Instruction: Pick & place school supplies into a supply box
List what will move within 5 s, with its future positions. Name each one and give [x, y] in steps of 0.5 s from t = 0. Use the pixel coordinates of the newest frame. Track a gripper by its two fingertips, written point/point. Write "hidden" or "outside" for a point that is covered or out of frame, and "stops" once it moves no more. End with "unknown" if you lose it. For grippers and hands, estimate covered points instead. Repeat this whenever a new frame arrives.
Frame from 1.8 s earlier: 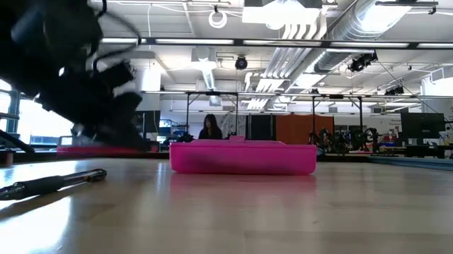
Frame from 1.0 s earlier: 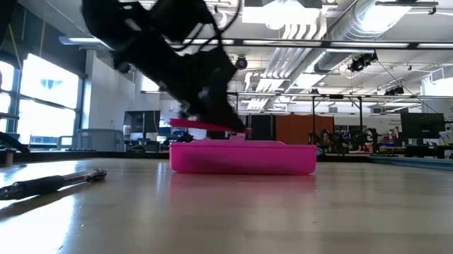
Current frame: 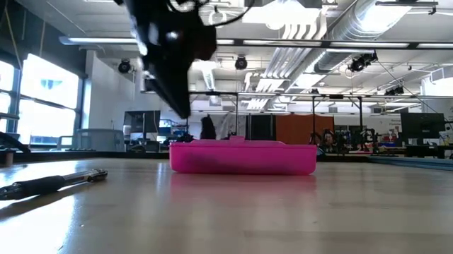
black pen: [51, 184] [51, 184] [51, 184] [51, 184] [51, 184] [51, 184] [67, 185] [84, 185] [151, 138] [234, 88] [243, 129]
robot's left gripper: [190, 119]/[192, 116] [79, 103]/[76, 96] outside outside outside [50, 39]/[48, 38] [50, 39]/[49, 39] [50, 39]/[48, 39] [50, 39]/[48, 39] [51, 39]/[49, 39] [65, 37]/[64, 36]
robot's right gripper: outside outside outside outside outside [97, 59]/[99, 65] [34, 173]/[31, 163] [73, 206]/[65, 197] [83, 196]/[83, 194] [211, 84]/[210, 83] [212, 140]/[212, 140]

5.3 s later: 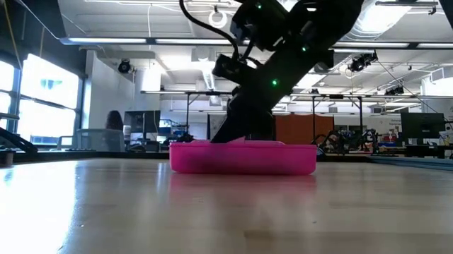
dark green marker: hidden hidden hidden hidden hidden [130, 150] [203, 121] [230, 122] hidden hidden hidden
robot's left gripper: [65, 37]/[64, 36] outside outside outside outside [68, 181]/[67, 182] [216, 112]/[218, 111] [231, 130]/[234, 131] [221, 108]/[225, 109] [186, 52]/[186, 53] [165, 52]/[166, 52]
robot's right gripper: [213, 144]/[214, 142] [197, 124]/[200, 120] [196, 123]/[198, 118] [196, 123]/[198, 118] [195, 104]/[196, 100] outside outside outside [320, 25]/[315, 30] [305, 47]/[305, 47] [314, 93]/[314, 93]

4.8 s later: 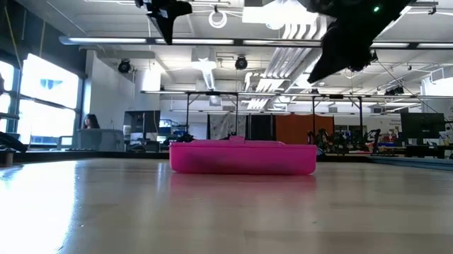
pink supply box with hinged lid: [243, 157] [243, 157] [243, 157] [242, 157] [231, 144] [220, 130] [210, 128] [208, 131] [210, 137] [212, 145] [215, 153]
robot's left gripper: [172, 42]/[172, 42] [154, 90]/[154, 91] [194, 111]/[194, 111] [190, 157]/[190, 157] [187, 159]/[187, 159] [179, 163]/[179, 163] [174, 163]/[174, 163] [183, 154]/[183, 154] [168, 152]/[168, 152] [171, 112]/[171, 112] [174, 134]/[174, 134]
robot's right gripper: [308, 78]/[308, 78] [307, 117]/[307, 117] [301, 137]/[301, 137] [283, 155]/[283, 155] [270, 153]/[270, 153] [255, 133]/[255, 133] [247, 126]/[247, 126] [236, 109]/[236, 109] [237, 129]/[237, 129] [243, 143]/[243, 143] [242, 132]/[242, 132]

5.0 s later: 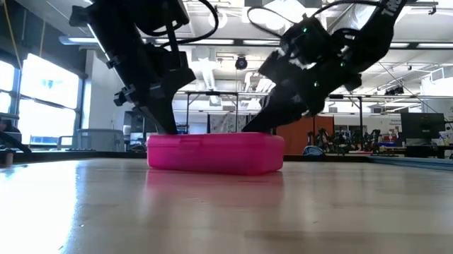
pink supply box with hinged lid: [215, 153] [220, 154] [226, 154] [232, 153] stops
robot's left gripper: [174, 134]/[174, 134] [176, 133]/[177, 133] [188, 125]/[188, 125] [189, 114]/[190, 114] [152, 47]/[153, 46] [87, 1]/outside [79, 26]/[78, 25] [77, 19]/[75, 17] [78, 30]/[76, 29] [107, 50]/[105, 48] [109, 52]/[105, 48]
robot's right gripper: [242, 132]/[242, 132] [264, 103]/[264, 103] [287, 142]/[287, 142] [289, 132]/[289, 132] [305, 43]/[305, 43] outside [374, 6]/[374, 6] [368, 25]/[368, 25] [350, 51]/[350, 51] stops

